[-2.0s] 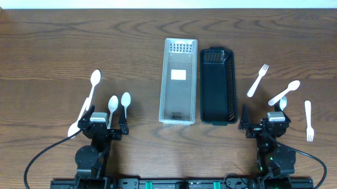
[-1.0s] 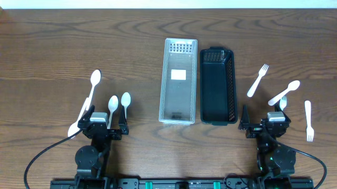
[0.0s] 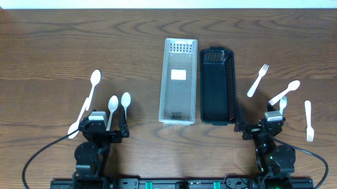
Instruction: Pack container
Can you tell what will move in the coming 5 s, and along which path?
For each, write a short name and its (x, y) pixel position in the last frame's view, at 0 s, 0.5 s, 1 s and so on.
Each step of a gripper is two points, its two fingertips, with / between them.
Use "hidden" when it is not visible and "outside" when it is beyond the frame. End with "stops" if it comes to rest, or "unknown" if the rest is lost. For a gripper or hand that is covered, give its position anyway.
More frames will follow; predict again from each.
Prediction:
black plastic basket: (218, 86) (218, 86) (218, 86) (218, 86) (218, 86) (214, 86) (212, 86) stops
left gripper: (93, 109)/(123, 109) (81, 96)/(115, 94) (95, 83)/(128, 82) (114, 85)/(144, 85) (125, 88)/(149, 89) (141, 96)/(164, 98) (124, 89)/(152, 91) (108, 83)/(140, 84) (101, 85)/(136, 85) stops
right gripper: (239, 107)/(269, 103) (239, 106)/(273, 103) (239, 94)/(272, 93) (240, 92)/(269, 92) (237, 95)/(262, 94) (232, 94)/(256, 94) (235, 85)/(262, 85) (237, 76)/(267, 76) (250, 64)/(275, 73) (249, 65)/(272, 77) (244, 72)/(265, 83)

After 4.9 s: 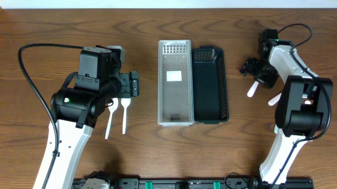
white plastic fork: (258, 80) (258, 80) (260, 82) (254, 78) (225, 73) (209, 86) (206, 90) stops
left gripper: (101, 86)/(136, 85) (101, 86)/(136, 85) (101, 86)/(136, 85) (94, 86)/(129, 84) (89, 87)/(124, 84) stops
right gripper: (243, 72)/(265, 83) (250, 74)/(265, 82) (257, 77)/(265, 81) (253, 72)/(259, 74) (223, 68)/(228, 68) (206, 78)/(211, 77) (253, 60)/(268, 69) (289, 65)/(308, 80) (282, 78)/(300, 93) (275, 82)/(291, 96) (280, 85)/(291, 94)

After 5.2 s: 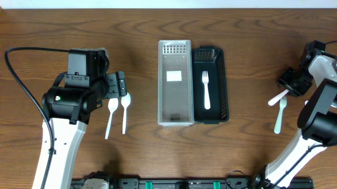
white plastic spoon: (285, 92) (283, 92) (266, 82) (232, 68) (219, 83) (207, 96) stops
right gripper: (283, 86)/(291, 92) (285, 85)/(289, 89) (267, 76)/(272, 79) (237, 59)/(244, 60) (242, 60)/(256, 62) (253, 64)/(273, 69) (285, 87)/(304, 97) (275, 98)/(293, 107) (273, 100)/(289, 108) (278, 103)/(287, 107) (281, 104)/(286, 107)

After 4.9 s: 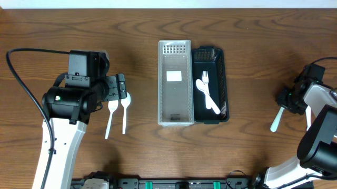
mint green plastic fork: (280, 114) (278, 113) (255, 80) (213, 93) (212, 101) (207, 102) stops
right gripper: (281, 104)/(286, 107) (280, 103)/(284, 106) (256, 66)/(261, 68) (208, 80)/(213, 79) (205, 89)/(210, 87) (224, 63)/(246, 63) (290, 94)/(309, 108) (280, 120)/(299, 133) (288, 120)/(309, 126) (293, 121)/(315, 124) (295, 124)/(315, 126)

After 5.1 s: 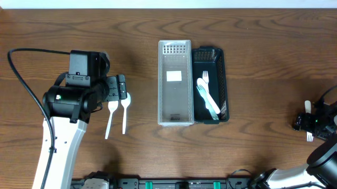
white plastic fork: (309, 121) (308, 121) (306, 121) (308, 115) (310, 107) (270, 75) (223, 72) (211, 83) (211, 90) stops
left gripper: (88, 89)/(124, 87) (88, 89)/(124, 87) (88, 89)/(124, 87) (88, 89)/(124, 87) (88, 89)/(124, 86) (88, 89)/(124, 86) (88, 89)/(124, 87) (88, 93)/(124, 91) (88, 99)/(124, 98) (97, 103)/(128, 102) (102, 105)/(127, 105)
right gripper: (295, 124)/(315, 127) (297, 124)/(313, 127) (302, 124)/(309, 126) (304, 118)/(310, 119) (307, 110)/(312, 111) (267, 82)/(272, 83) (221, 78)/(226, 77) (208, 76)/(219, 74) (207, 65)/(227, 61) (255, 56)/(280, 57) (263, 58)/(289, 61)

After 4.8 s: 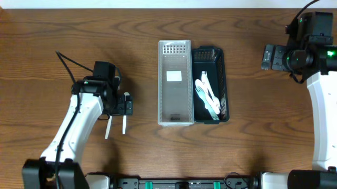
white plastic spoon: (111, 116) (111, 116) (111, 116) (111, 116) (127, 106) (143, 95) (158, 85) (168, 92) (177, 100) (181, 103) (181, 103)
left gripper: (103, 105)/(131, 105) (101, 106)/(123, 104) (103, 107)/(123, 106) (111, 107)/(116, 107) (126, 99)/(131, 98) (141, 90)/(146, 90) (156, 81)/(161, 81) (150, 81)/(163, 81) (144, 80)/(165, 81) (129, 87)/(152, 88) (113, 98)/(133, 97)
right gripper: (264, 57)/(290, 60) (261, 60)/(287, 63) (261, 60)/(287, 63) (261, 63)/(287, 65) stops

